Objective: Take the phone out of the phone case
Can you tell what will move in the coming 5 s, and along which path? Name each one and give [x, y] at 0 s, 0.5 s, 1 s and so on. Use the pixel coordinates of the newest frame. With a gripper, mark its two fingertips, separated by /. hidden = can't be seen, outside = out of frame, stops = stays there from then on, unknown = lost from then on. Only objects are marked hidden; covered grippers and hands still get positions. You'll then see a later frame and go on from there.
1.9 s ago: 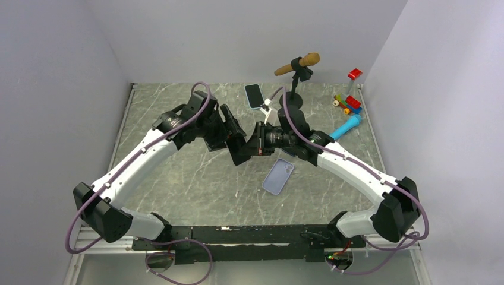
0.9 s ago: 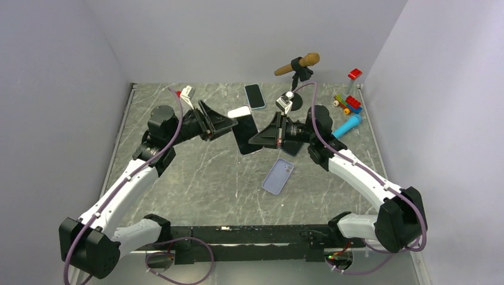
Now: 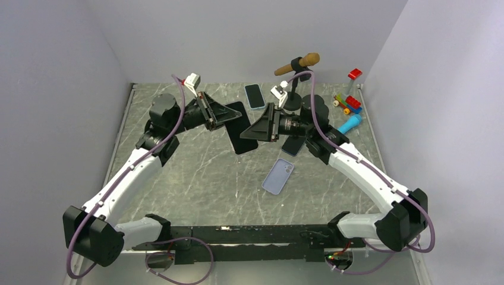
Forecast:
black phone with pink edge: [241, 128] [243, 129] [243, 128] [238, 130] [234, 125] [236, 126] [234, 115] [237, 100] [237, 98] [235, 98] [233, 102]
clear phone case with white ring: [241, 128] [243, 129] [243, 128] [238, 130] [234, 125] [236, 126] [234, 115] [237, 100] [237, 98] [235, 98] [233, 102]
robot's left gripper: [240, 114]/[240, 113] [245, 115]/[245, 114] [246, 113]/[246, 113] [247, 116]/[247, 114] [246, 111]/[246, 110] [250, 112]/[249, 110] [237, 99]/[236, 97] [234, 80]/[233, 79] [235, 78]/[234, 77] [232, 78]/[231, 77] [231, 84]/[230, 83]
robot's right gripper: [241, 134]/[245, 136] [256, 152]/[257, 151] [254, 151]/[254, 150] [247, 156]/[246, 156] [242, 151]/[242, 150] [247, 120]/[247, 120] [241, 138]/[249, 134] [242, 130]/[248, 123] [234, 127]/[240, 122] [231, 130]/[238, 123] [232, 125]/[239, 119]

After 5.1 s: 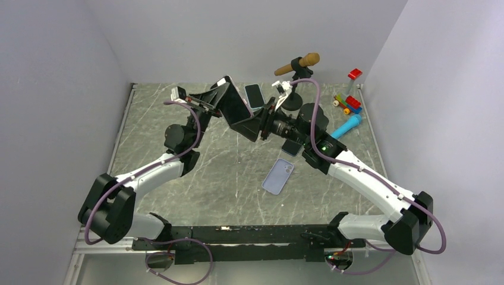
black phone with pink edge: [232, 102] [232, 102] [226, 100] [225, 96] [227, 97] [229, 98] [226, 108] [225, 118] [227, 120] stops
clear phone case with white ring: [232, 102] [232, 102] [226, 100] [225, 96] [227, 97] [229, 98] [226, 108] [225, 118] [227, 120] stops
robot's left gripper: [230, 83]/[228, 82] [229, 82]/[228, 82] [224, 81]/[223, 80] [223, 78]/[222, 77] [222, 77]/[221, 76] [228, 77]/[227, 76] [232, 91]/[231, 90] [228, 100]/[228, 99] [233, 102]/[233, 101] stops
robot's right gripper: [232, 125]/[239, 119] [228, 127]/[234, 122] [226, 127]/[226, 126] [226, 123]/[226, 121] [226, 124]/[226, 122] [227, 130]/[226, 129] [234, 141]/[234, 133] [259, 144]/[267, 144] [244, 132]/[246, 133] [240, 134]/[242, 134] [240, 134]/[242, 135]

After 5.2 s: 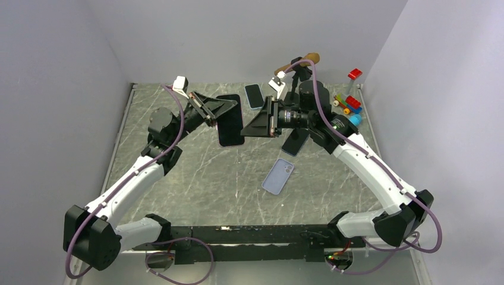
black phone with pink edge: [230, 120] [235, 122] [234, 119] [231, 115] [230, 116] [241, 116] [280, 113] [289, 122] [296, 128] [293, 132] [281, 131]
clear phone case with white ring: [230, 120] [235, 122] [234, 121] [232, 119] [230, 134] [219, 139] [223, 142] [243, 150] [251, 162] stops
robot's left gripper: [238, 103]/[238, 102] [238, 103]/[238, 102] [241, 105]/[241, 103] [246, 114]/[241, 106] [243, 121]/[238, 116] [231, 129]/[229, 123] [232, 137]/[238, 134] [254, 151]/[261, 151] [255, 163]/[266, 164] [248, 159]/[265, 162] [227, 135]/[247, 138]
robot's right gripper: [240, 132]/[242, 133] [237, 131]/[241, 132] [233, 134]/[234, 134] [230, 126]/[230, 126] [229, 126]/[229, 126] [239, 125]/[240, 125] [277, 124]/[278, 125] [287, 131]/[287, 131] [296, 138]/[296, 138] [292, 140]/[293, 140] [277, 137]/[278, 137]

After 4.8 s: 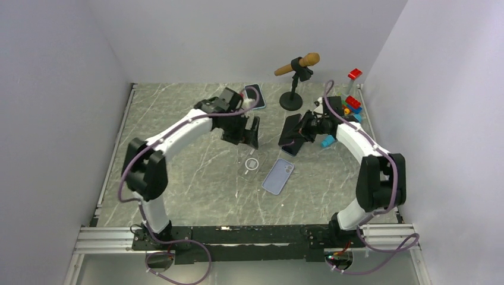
black phone with pink edge: [290, 131] [277, 131] stops
robot's left gripper: [238, 144]/[257, 147] [209, 157]/[230, 159] [203, 162]/[224, 163] [208, 159]/[229, 158] [211, 159]/[231, 153] [205, 166]/[223, 163] [208, 158]/[227, 159] [208, 151]/[228, 150] [200, 149]/[220, 145] [193, 129]/[214, 123] [223, 102]/[240, 99]
robot's right gripper: [286, 136]/[287, 137] [270, 138]/[270, 139] [269, 131]/[271, 133] [273, 134]/[286, 143] [272, 123]/[292, 126] [257, 101]/[276, 99] [252, 103]/[269, 100] [254, 102]/[266, 104] [253, 104]/[261, 106] [239, 127]/[253, 130] [274, 113]/[286, 120]

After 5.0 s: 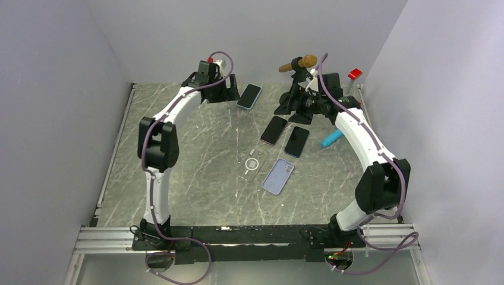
phone in light blue case: [249, 96] [249, 96] [249, 96] [248, 98] [246, 100] [239, 115] [230, 137] stops
robot's left gripper: [222, 101]/[240, 99] [230, 95]/[238, 90] [234, 102]/[237, 94] [236, 100]/[238, 90] [237, 103]/[238, 94] [235, 123]/[237, 113] [209, 150]/[221, 136] [204, 139]/[224, 134] [220, 141]/[239, 140] [221, 144]/[230, 144] [203, 164]/[224, 166]
robot's right gripper: [274, 113]/[287, 120] [256, 112]/[263, 119] [249, 107]/[255, 114] [250, 100]/[255, 106] [252, 105]/[254, 107] [249, 120]/[251, 121] [227, 150]/[238, 152] [261, 126]/[279, 127] [281, 140]/[300, 143] [286, 144]/[304, 149] [288, 146]/[306, 151]

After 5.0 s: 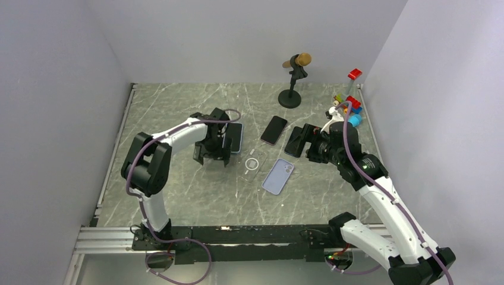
phone in light blue case: [234, 138] [232, 139] [232, 139] [229, 139] [227, 139] [225, 138] [219, 145] [211, 151] [218, 156] [219, 160] [222, 158]
robot's left gripper: [204, 164]/[225, 165] [227, 128]/[247, 127] [224, 133]/[244, 132] [220, 138]/[240, 138] [214, 139]/[234, 137] [214, 139]/[234, 136] [215, 141]/[229, 139] [203, 147]/[219, 147] [213, 149]/[227, 152] [213, 153]/[228, 157] [216, 151]/[232, 154]
robot's right gripper: [288, 146]/[307, 151] [288, 147]/[306, 152] [289, 144]/[308, 148] [288, 142]/[306, 147] [288, 141]/[307, 146] [288, 139]/[307, 144] [288, 139]/[307, 144] [271, 145]/[288, 153] [235, 128]/[250, 136] [224, 145]/[237, 150] [226, 147]/[227, 148]

